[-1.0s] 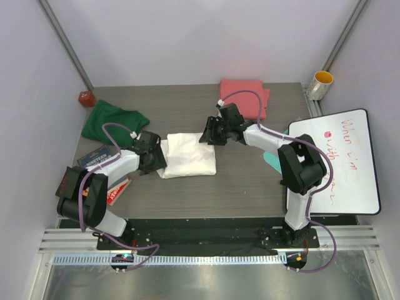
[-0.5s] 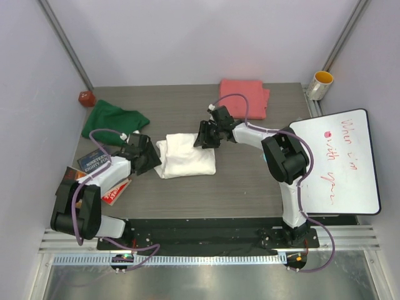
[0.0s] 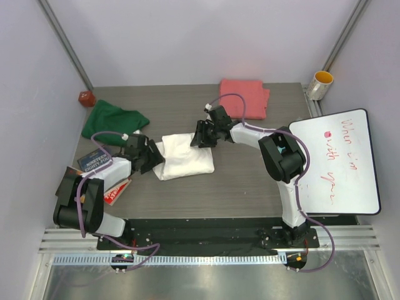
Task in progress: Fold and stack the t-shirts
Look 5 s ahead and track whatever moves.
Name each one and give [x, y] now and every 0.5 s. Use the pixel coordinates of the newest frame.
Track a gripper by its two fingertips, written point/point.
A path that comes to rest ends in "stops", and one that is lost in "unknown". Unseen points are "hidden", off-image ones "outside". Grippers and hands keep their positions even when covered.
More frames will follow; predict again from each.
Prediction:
folded white t-shirt: [185, 156] [185, 156] [185, 156] [188, 156] [187, 158] [181, 154] [175, 147] [161, 139] [150, 130] [132, 120] [123, 118]
robot's left gripper: [152, 167]/[164, 160] [158, 162]/[168, 155] [164, 158]/[173, 151] [176, 158]/[181, 155] [172, 163]/[174, 162] [169, 164]/[171, 163] [160, 148]/[162, 146] [150, 136]/[152, 135] [140, 122]/[143, 121] [122, 107]/[125, 106] [107, 109]/[110, 109]
robot's right gripper: [191, 146]/[199, 147] [191, 146]/[199, 147] [191, 146]/[198, 147] [190, 146]/[197, 147] [190, 149]/[198, 150] [193, 151]/[201, 153] [203, 141]/[211, 142] [203, 150]/[212, 151] [205, 154]/[213, 156] [206, 156]/[214, 158] [206, 159]/[214, 161]

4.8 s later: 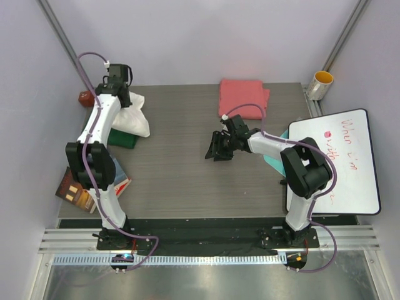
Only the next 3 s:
folded white t-shirt: [129, 117] [117, 119] [117, 122] [114, 126] [111, 126] stops
robot's left gripper: [118, 106]/[121, 106] [100, 114]/[103, 113] [101, 119]/[104, 118] [86, 120]/[101, 116] [93, 121]/[108, 115] [142, 154]/[158, 149] [141, 170]/[157, 164]
robot's right gripper: [206, 158]/[214, 160] [206, 159]/[214, 161] [206, 159]/[213, 161] [205, 160]/[213, 162] [204, 159]/[211, 162] [207, 170]/[215, 170] [224, 170]/[233, 170]

